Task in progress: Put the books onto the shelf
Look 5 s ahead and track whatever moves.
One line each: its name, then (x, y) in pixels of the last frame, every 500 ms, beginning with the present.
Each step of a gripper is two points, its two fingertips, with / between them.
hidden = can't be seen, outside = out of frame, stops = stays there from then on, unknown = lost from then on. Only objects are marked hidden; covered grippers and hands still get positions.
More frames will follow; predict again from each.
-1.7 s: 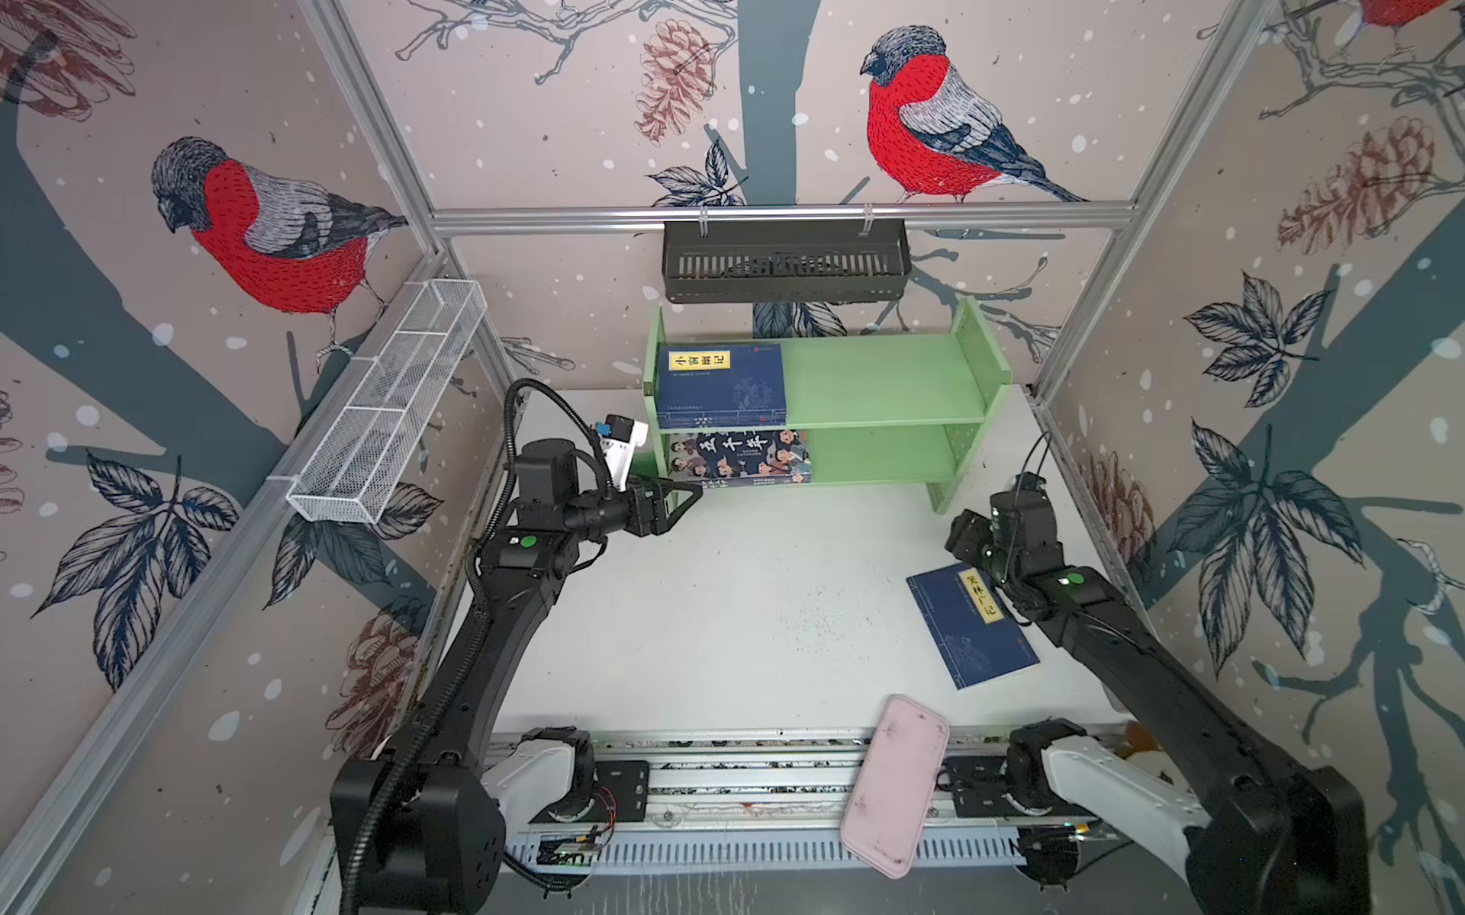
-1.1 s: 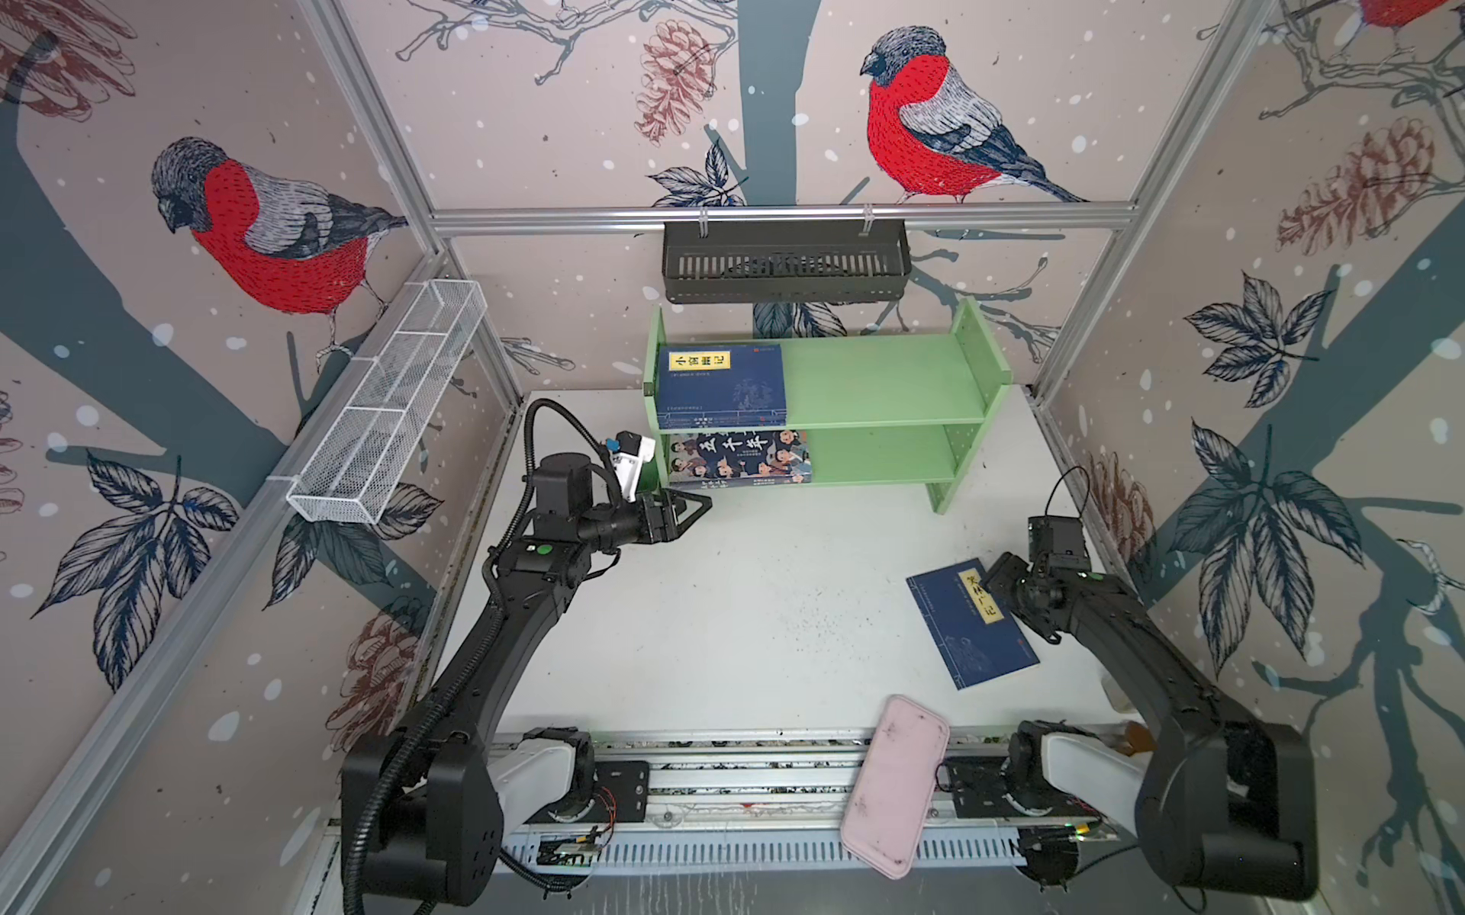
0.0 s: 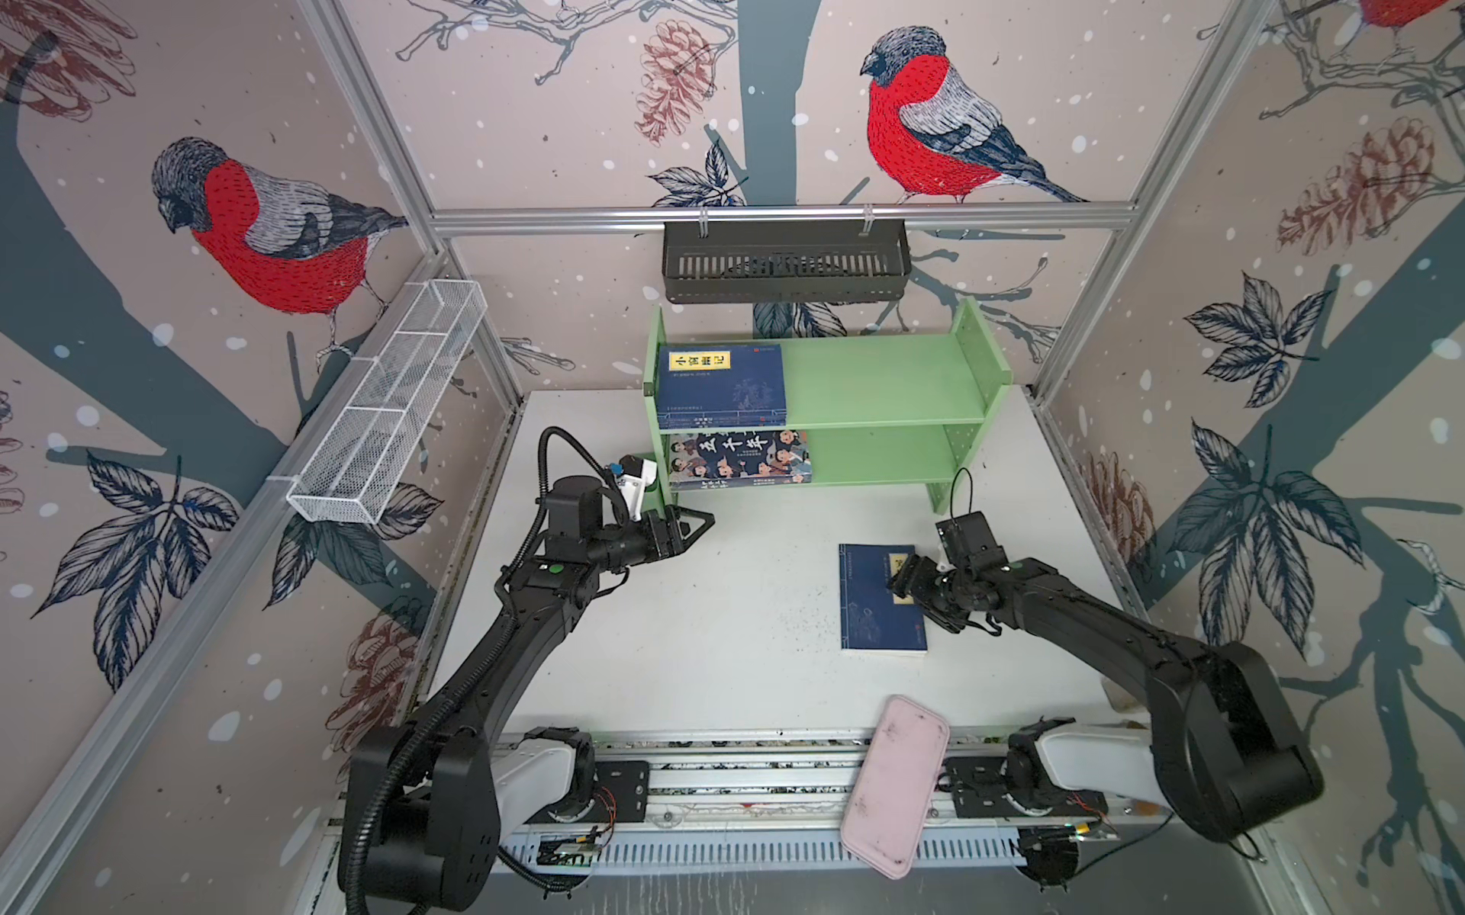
blue book with yellow label: (881, 597) (880, 597) (879, 597) (865, 598) (840, 602) (814, 608) (787, 613) (782, 609) (784, 594) (783, 573) (777, 543)
robot's left gripper: (691, 527)/(713, 519) (725, 560)/(744, 562) (729, 568)/(749, 573) (724, 575)/(747, 581) (716, 592)/(742, 597) (717, 609)/(742, 608) (730, 610)/(751, 610) (744, 610)/(764, 612) (731, 606)/(757, 610) (731, 584)/(746, 586) (744, 569)/(745, 569)
robot's right gripper: (891, 585)/(924, 608) (901, 590)/(931, 608) (896, 575)/(924, 585) (881, 581)/(909, 588) (824, 593)/(849, 591) (821, 611)/(846, 612) (807, 616)/(826, 618) (802, 615)/(815, 618) (811, 603)/(813, 604) (802, 576)/(804, 575) (790, 574)/(797, 567)

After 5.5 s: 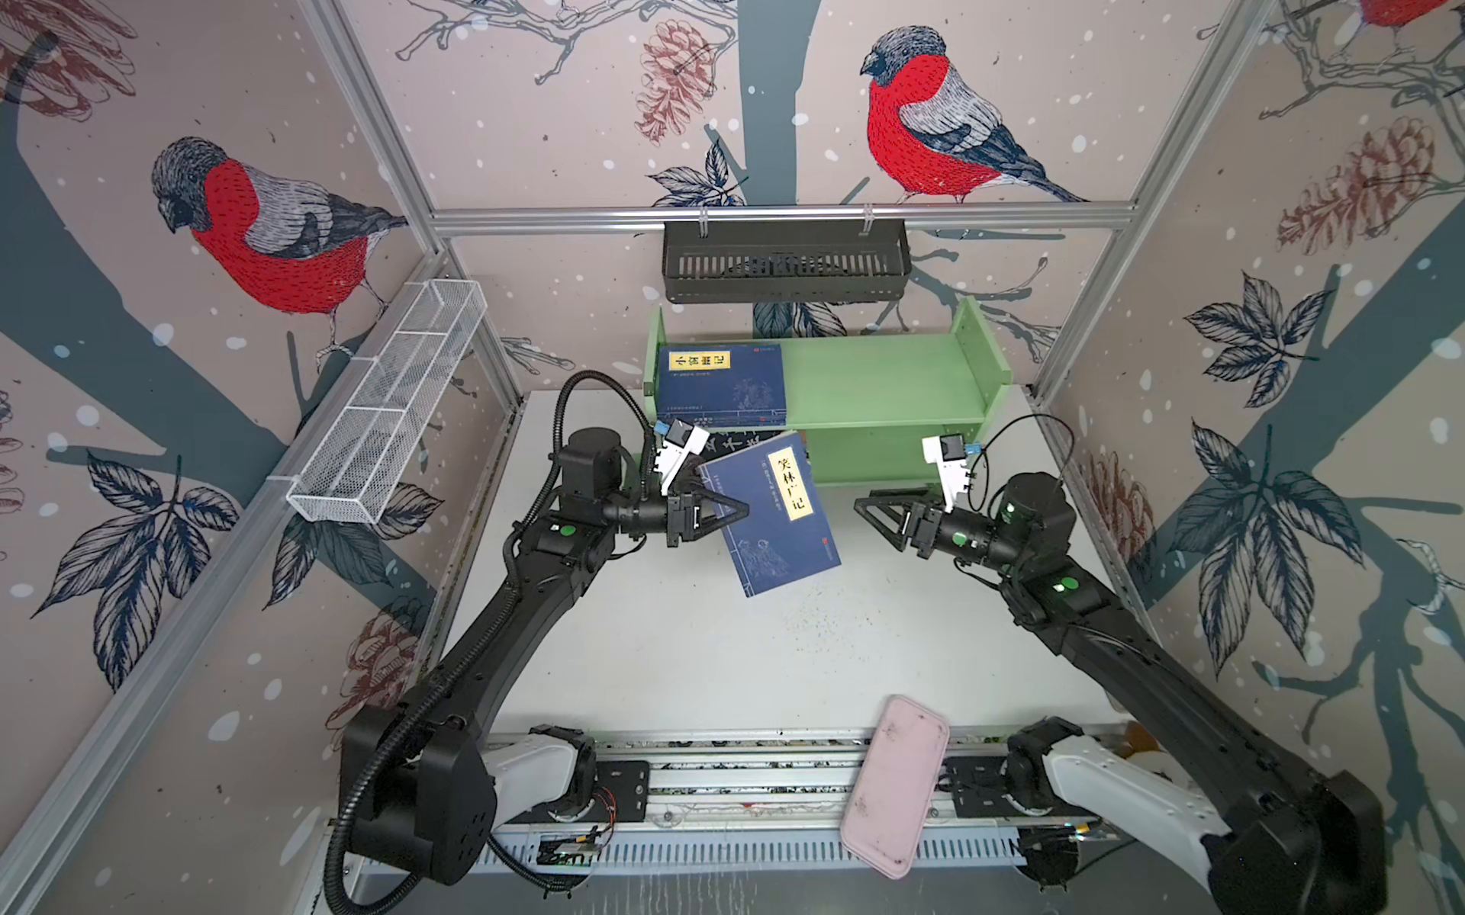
blue book with yellow label: (771, 512) (762, 480) (753, 447) (744, 414) (774, 412) (762, 443) (745, 427) (740, 414) (743, 381) (741, 369) (739, 367)
robot's left gripper: (746, 507)/(747, 509) (724, 425)/(725, 425) (717, 413)/(717, 413) (716, 421)/(716, 421) (686, 425)/(694, 433) (702, 458)/(707, 470) (712, 450)/(713, 452) (709, 436)/(709, 436) (693, 418)/(702, 423) (641, 391)/(671, 395) (644, 396)/(673, 399)
robot's right gripper: (857, 503)/(870, 496) (839, 498)/(848, 489) (802, 471)/(809, 462) (773, 447)/(774, 444) (815, 423)/(815, 421) (805, 462)/(804, 460) (805, 459)/(804, 451) (799, 457)/(798, 452) (795, 423)/(794, 423) (798, 391)/(799, 392) (782, 391)/(783, 393)

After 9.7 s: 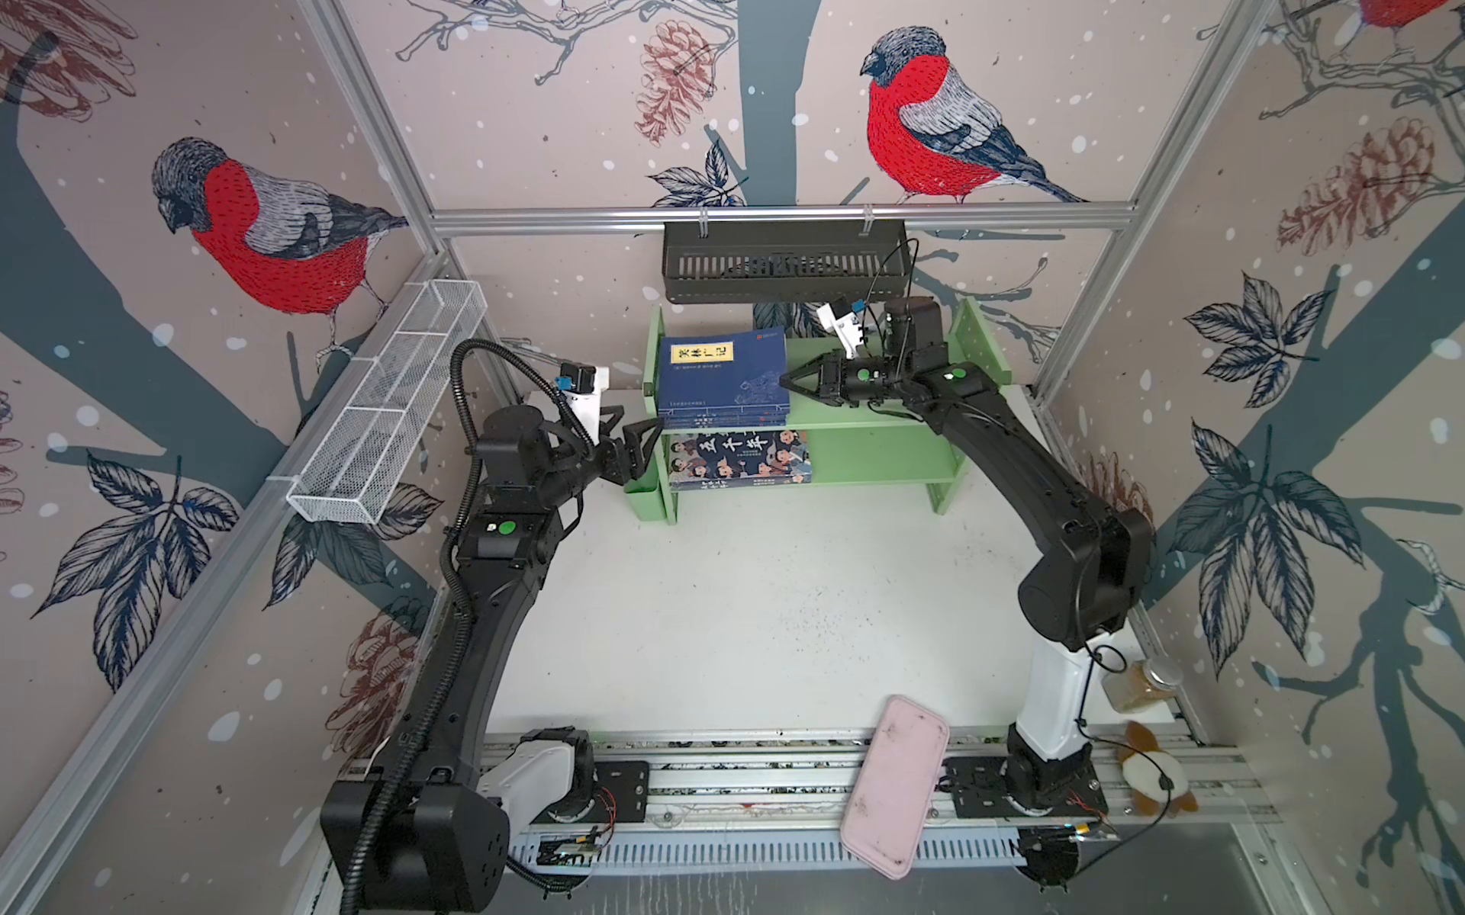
robot's right gripper: (781, 381)/(782, 382) (780, 386)/(781, 387) (776, 381)/(786, 386) (803, 399)/(819, 397) (797, 420)/(818, 411) (785, 418)/(807, 406) stops

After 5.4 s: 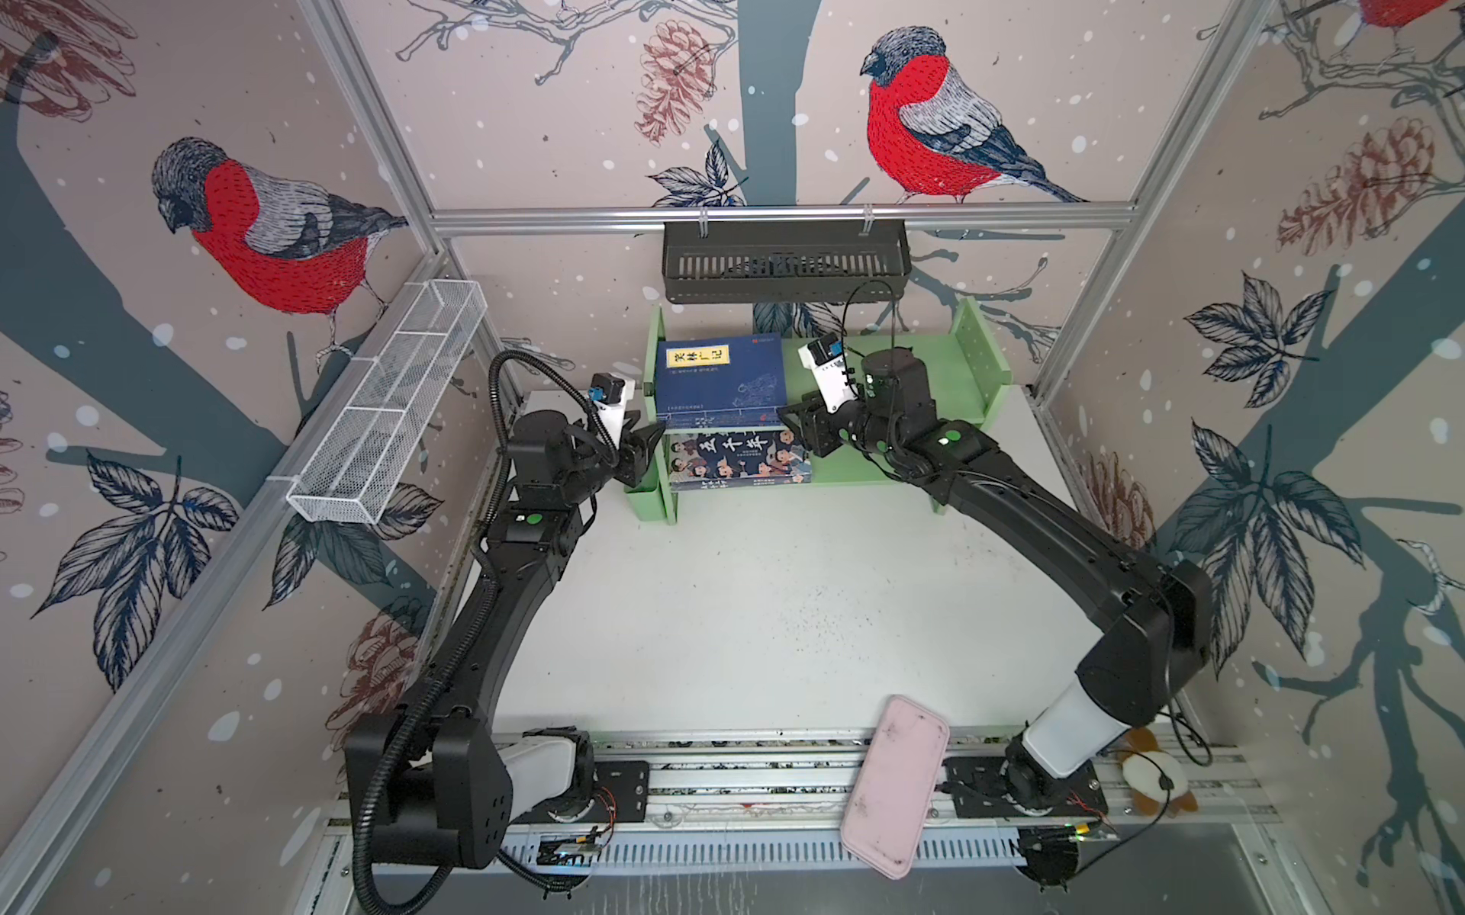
robot's left gripper: (641, 413)/(664, 424) (641, 413)/(663, 423) (643, 414)/(659, 421) (644, 414)/(657, 420) (624, 408)/(668, 429) (594, 488)/(651, 503) (552, 536)/(608, 530) (558, 546)/(609, 539) (553, 535)/(604, 528) (565, 545)/(616, 544) (566, 546)/(618, 544)
robot's right gripper: (779, 413)/(802, 400) (779, 413)/(802, 400) (779, 412)/(801, 398) (779, 411)/(801, 397) (803, 415)/(832, 397) (828, 521)/(874, 490) (884, 518)/(941, 501) (960, 510)/(1023, 515) (989, 530)/(1052, 540) (984, 526)/(1043, 537) (971, 499)/(1028, 507)

